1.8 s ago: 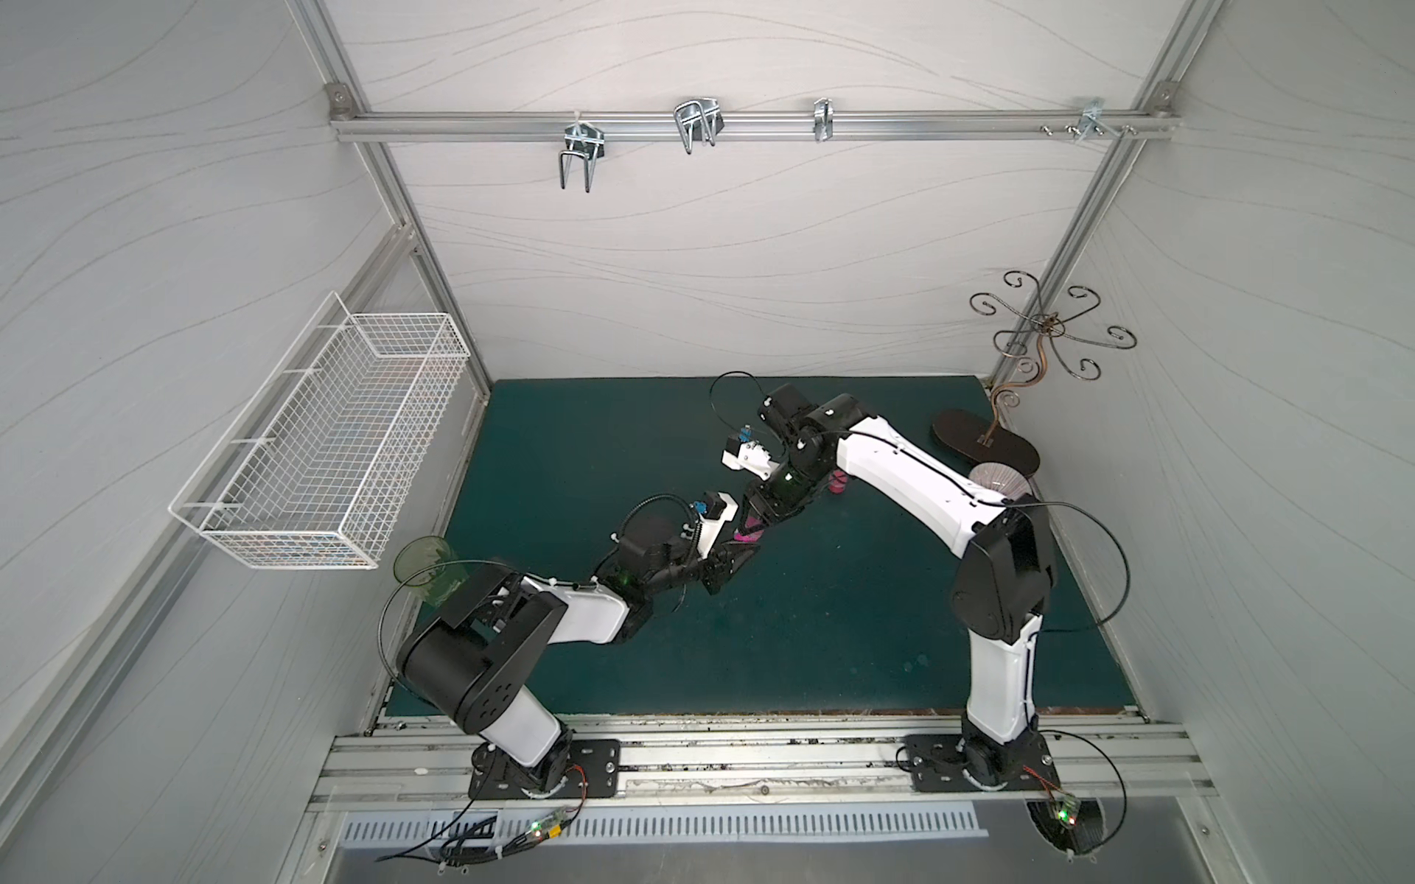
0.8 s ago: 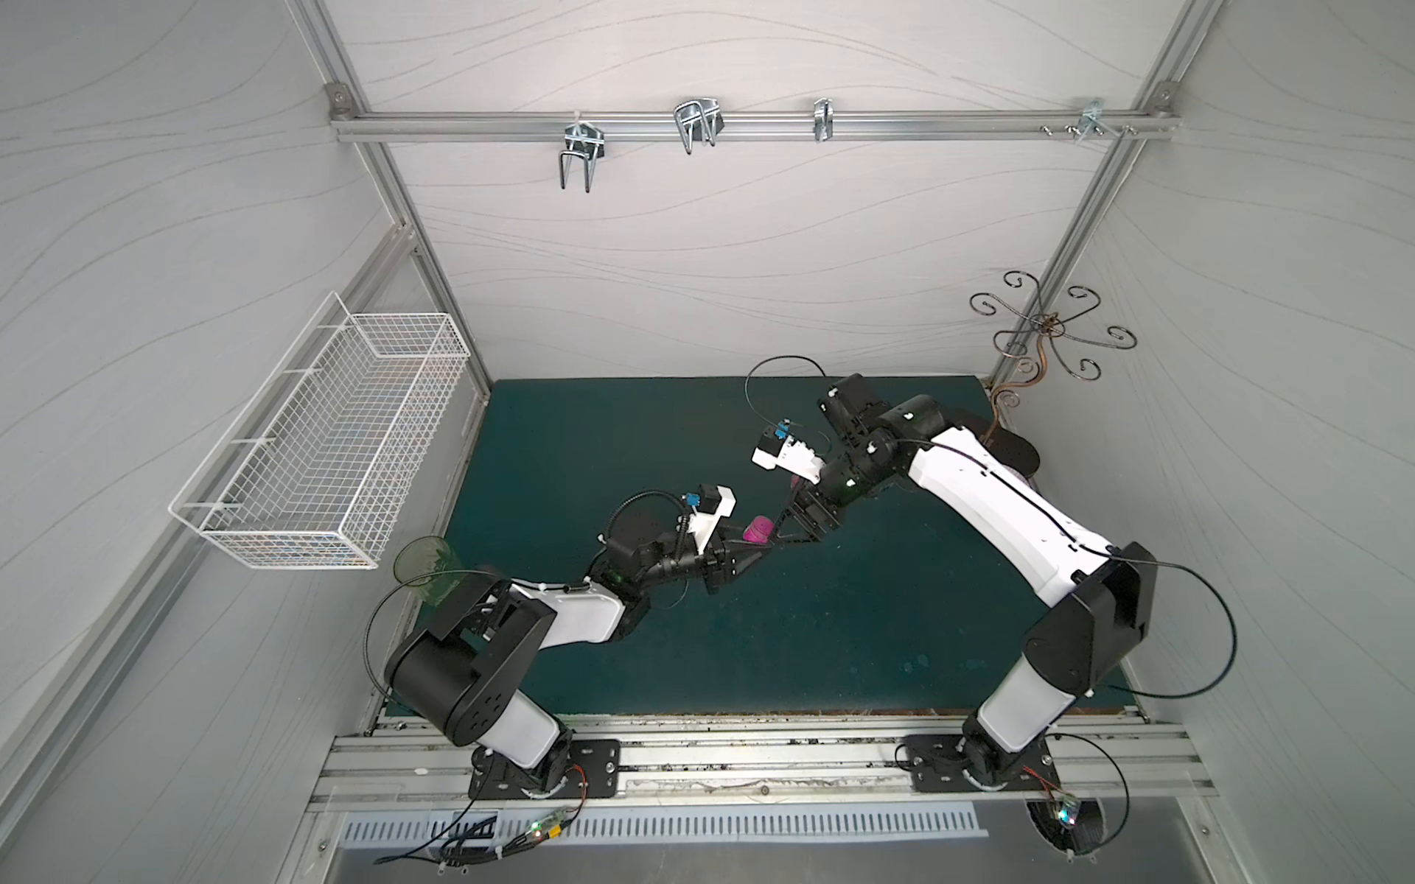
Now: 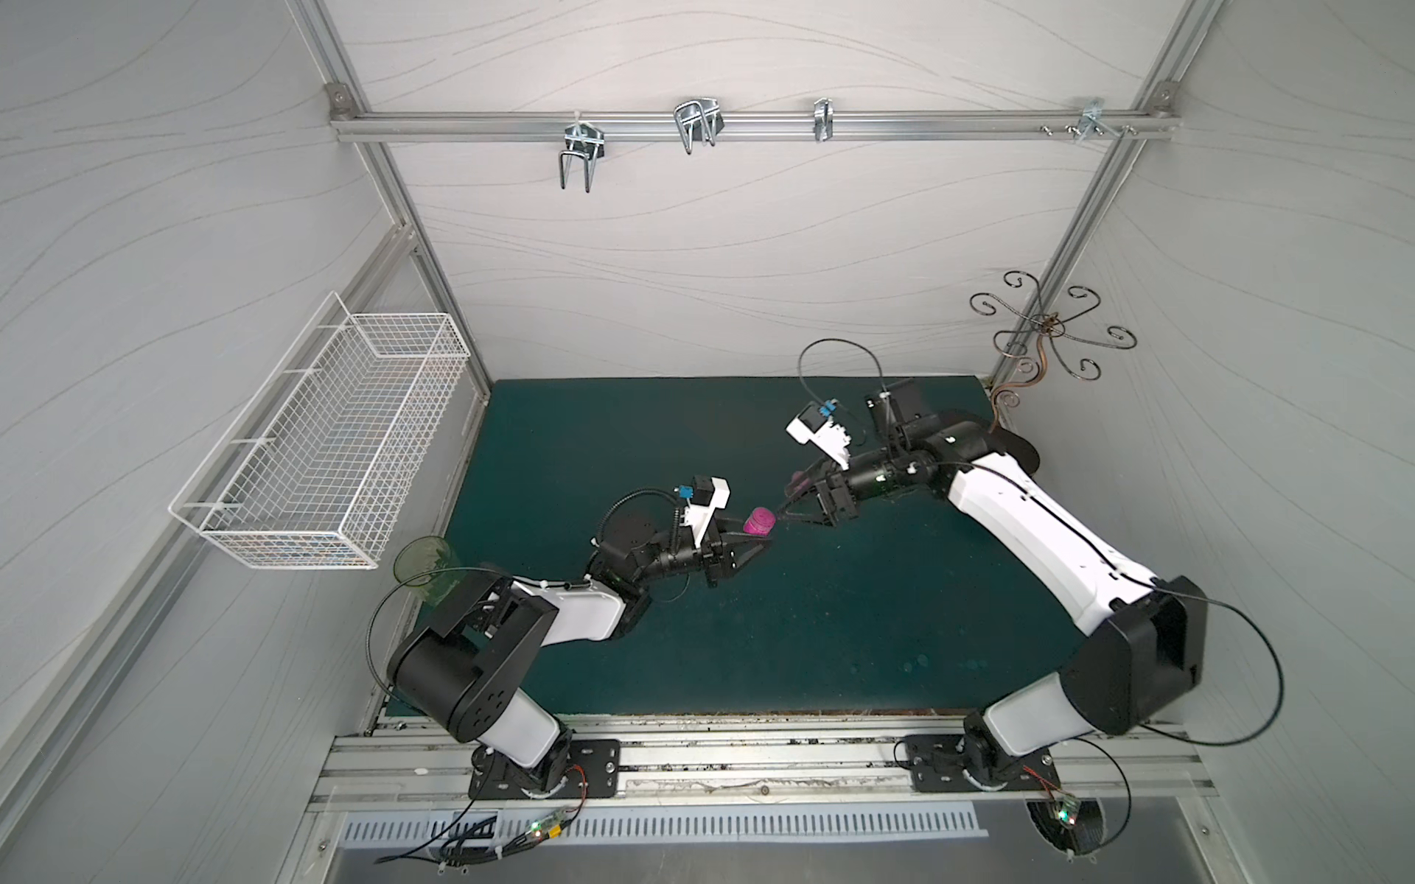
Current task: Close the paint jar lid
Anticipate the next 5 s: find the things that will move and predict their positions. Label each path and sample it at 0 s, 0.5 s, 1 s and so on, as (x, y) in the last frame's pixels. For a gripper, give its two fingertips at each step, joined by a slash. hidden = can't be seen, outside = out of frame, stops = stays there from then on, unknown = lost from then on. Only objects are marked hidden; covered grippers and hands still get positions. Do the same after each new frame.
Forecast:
magenta paint jar: (758, 524) (756, 513) (748, 519) (743, 504) (745, 495) (745, 493) (742, 488) (738, 487) (729, 494) (739, 511) (741, 516)
left gripper: (750, 528)/(767, 541) (747, 519)/(767, 530) (741, 525)/(761, 536) (735, 513)/(757, 522) (736, 504)/(758, 513) (736, 502)/(758, 511) (736, 499)/(758, 508) (731, 495)/(754, 506) (722, 500)/(744, 510) (730, 516)/(749, 527) (733, 521)/(752, 532)
right gripper: (781, 506)/(785, 517) (789, 480)/(792, 495) (776, 483)/(782, 493) (774, 495)/(775, 514) (761, 486)/(758, 513) (750, 480)/(750, 506) (745, 479)/(747, 501) (756, 466)/(758, 490) (798, 442)/(799, 464) (754, 495)/(760, 521) (742, 509)/(751, 530)

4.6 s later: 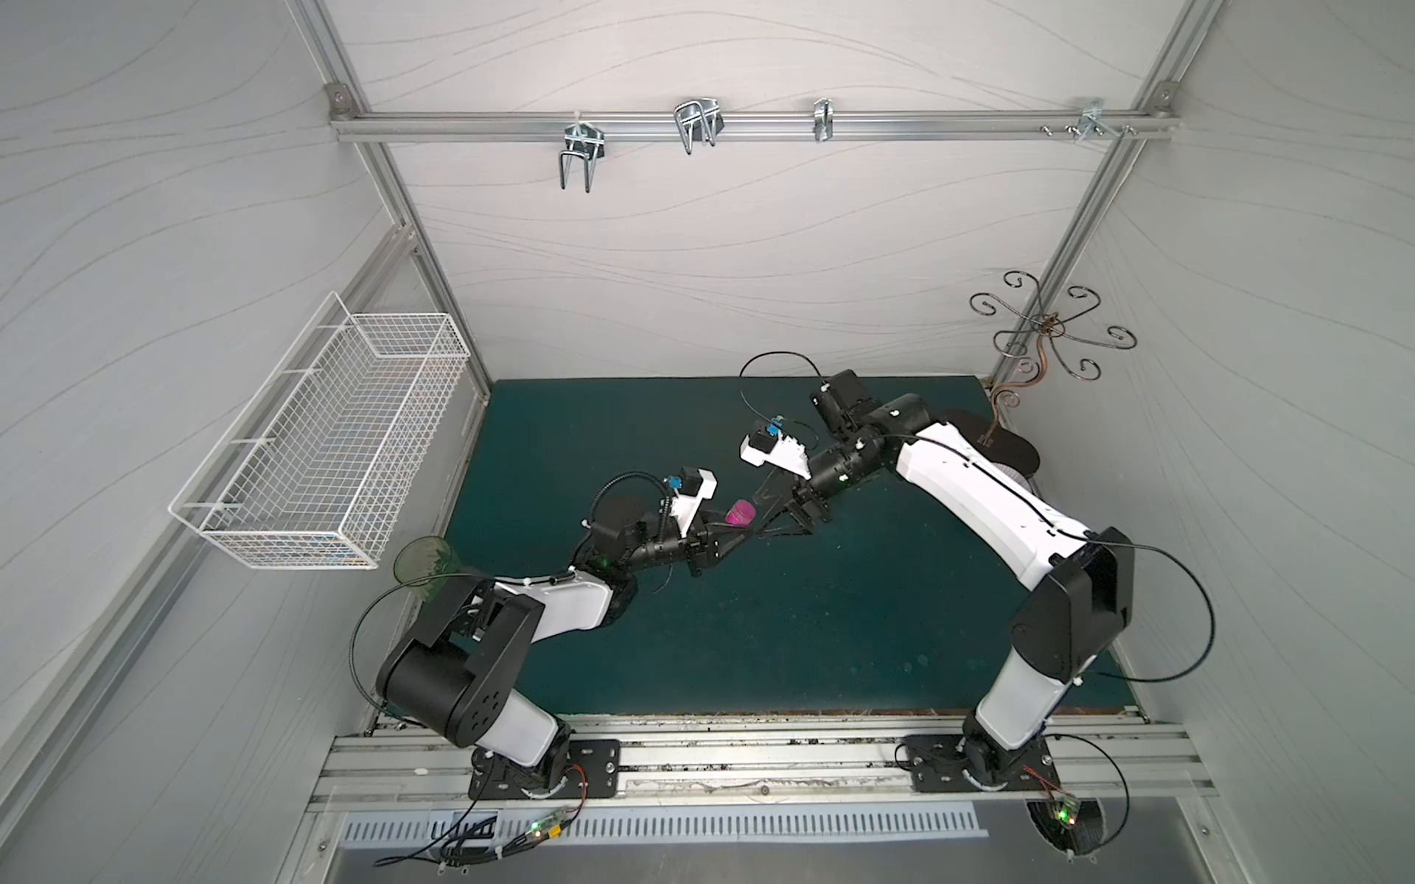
left gripper: (732, 519)/(750, 530) (734, 521)/(752, 532) (735, 523)/(755, 534) (735, 520)/(755, 531) (739, 524)/(759, 535) (747, 535)/(767, 547) (750, 538)/(771, 550) (747, 526)/(768, 538) (748, 502)/(768, 512) (747, 503)/(767, 513) (744, 515)/(764, 527)
right gripper: (745, 506)/(752, 533) (742, 510)/(751, 530) (738, 513)/(750, 527) (736, 510)/(752, 519) (753, 505)/(768, 512) (766, 514)/(775, 531) (756, 524)/(765, 543) (747, 515)/(762, 527) (748, 491)/(767, 500) (772, 497)/(784, 507) (771, 510)/(780, 522)

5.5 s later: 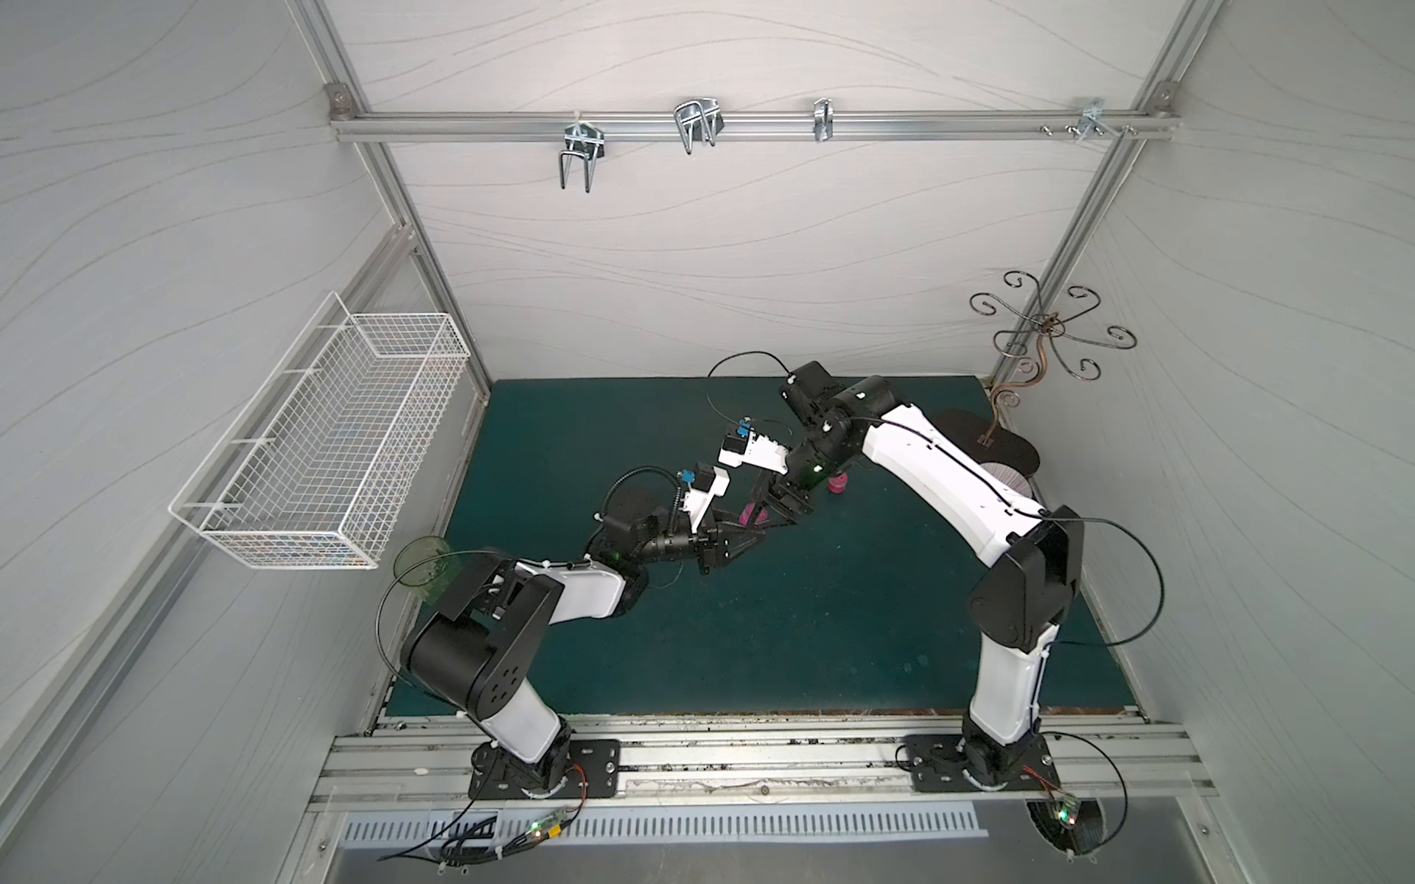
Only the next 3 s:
left gripper: (743, 522)/(763, 535) (743, 522)/(763, 535) (722, 534)/(743, 542) (687, 554)/(710, 554) (651, 562)/(674, 555) (608, 543)/(624, 548) (581, 526)/(595, 539)
right gripper: (745, 513)/(756, 526) (744, 513)/(756, 524) (739, 513)/(753, 525) (733, 514)/(749, 528) (751, 497)/(768, 513) (865, 518)/(873, 539) (909, 528)/(908, 550)

